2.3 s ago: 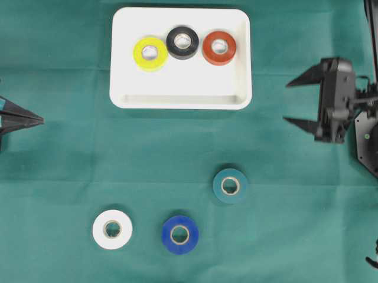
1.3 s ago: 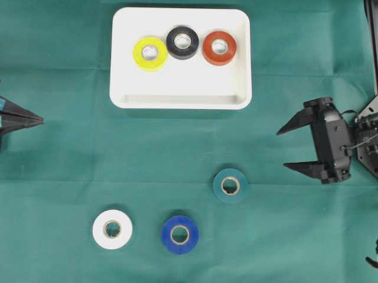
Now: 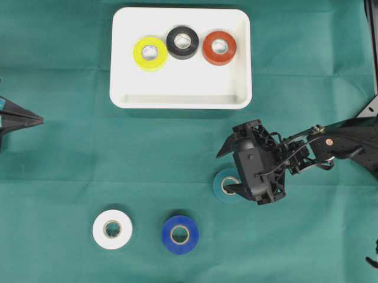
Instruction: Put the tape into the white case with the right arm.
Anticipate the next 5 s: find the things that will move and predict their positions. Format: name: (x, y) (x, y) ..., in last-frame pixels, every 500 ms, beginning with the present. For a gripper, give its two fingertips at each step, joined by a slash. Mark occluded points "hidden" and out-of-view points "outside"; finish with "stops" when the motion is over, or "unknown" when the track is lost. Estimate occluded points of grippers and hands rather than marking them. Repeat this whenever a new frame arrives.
teal tape roll: (230, 186) (230, 186) hidden hidden hidden hidden (216, 99) (217, 91) (217, 84) stops
robot's right gripper: (229, 189)/(222, 156) (228, 189)/(222, 157) (227, 179)/(223, 161) (223, 174)/(223, 170) (219, 177)/(218, 173) (217, 158)/(216, 154) (217, 104)/(218, 100) (221, 77)/(222, 74) (225, 78)/(231, 59) (229, 86)/(238, 55) (263, 95)/(272, 64)

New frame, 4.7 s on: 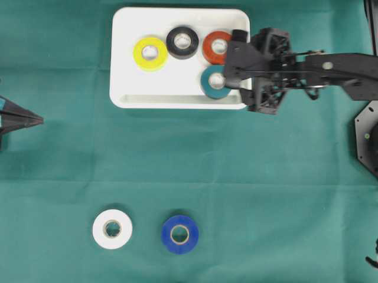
robot's right gripper: (240, 88)/(250, 57) (269, 99)/(278, 68) (270, 119)/(276, 87) (274, 158)/(272, 125) (267, 171)/(262, 139) (229, 200)/(221, 167) (197, 224)/(188, 192) (179, 232)/(170, 200) (182, 232)/(174, 200) (178, 232)/(172, 200) (174, 219)/(173, 213)

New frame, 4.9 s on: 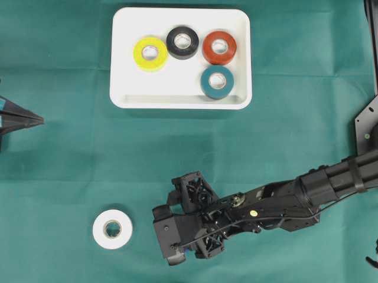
blue tape roll: (180, 235) (179, 231) (180, 225) (179, 209) (172, 155) (172, 108) (182, 79) (181, 75) (182, 80) stops
robot's right gripper: (175, 223)/(172, 209) (174, 218)/(173, 214) (173, 214)/(173, 210) (178, 201)/(178, 197) (174, 139)/(174, 135) (176, 94)/(177, 91) (190, 60)/(191, 57) (183, 60)/(184, 57) (179, 73)/(190, 49) (189, 72)/(203, 43) (240, 86)/(253, 56)

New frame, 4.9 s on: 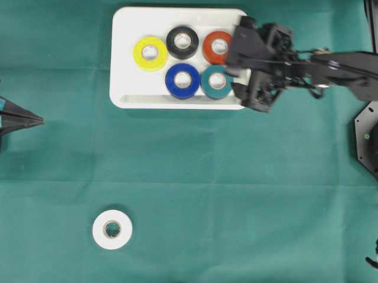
robot's right gripper: (231, 82)/(244, 52) (270, 101)/(281, 71) (296, 112)/(304, 81) (293, 127)/(297, 95) (301, 158)/(297, 125) (296, 161)/(292, 128) (246, 181)/(240, 147) (170, 205)/(164, 171) (131, 221)/(126, 186) (111, 230)/(108, 195) (110, 225)/(111, 192)

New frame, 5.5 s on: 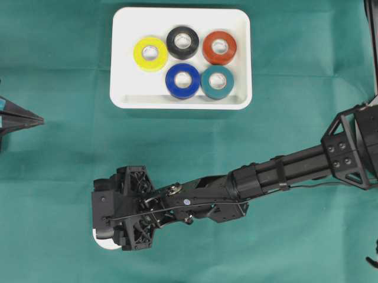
white tape roll: (112, 229) (112, 229) (112, 226) (110, 216) (109, 194) (110, 127) (123, 95) (138, 77) (145, 80) (139, 82) (139, 82)
robot's right gripper: (109, 225)/(111, 192) (109, 216)/(110, 210) (111, 213)/(112, 208) (112, 201)/(113, 196) (115, 184)/(116, 179) (112, 106)/(114, 101) (121, 64)/(123, 59) (144, 62)/(146, 58) (151, 65)/(153, 60) (144, 76)/(156, 49) (170, 78)/(182, 50)

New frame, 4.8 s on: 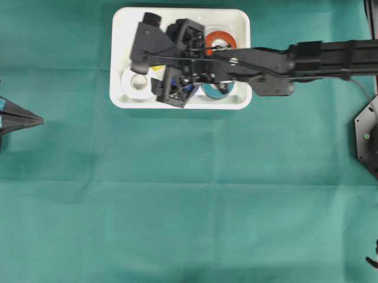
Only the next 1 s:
robot's right gripper: (153, 76)/(165, 48) (195, 87)/(205, 58) (235, 95)/(244, 66)

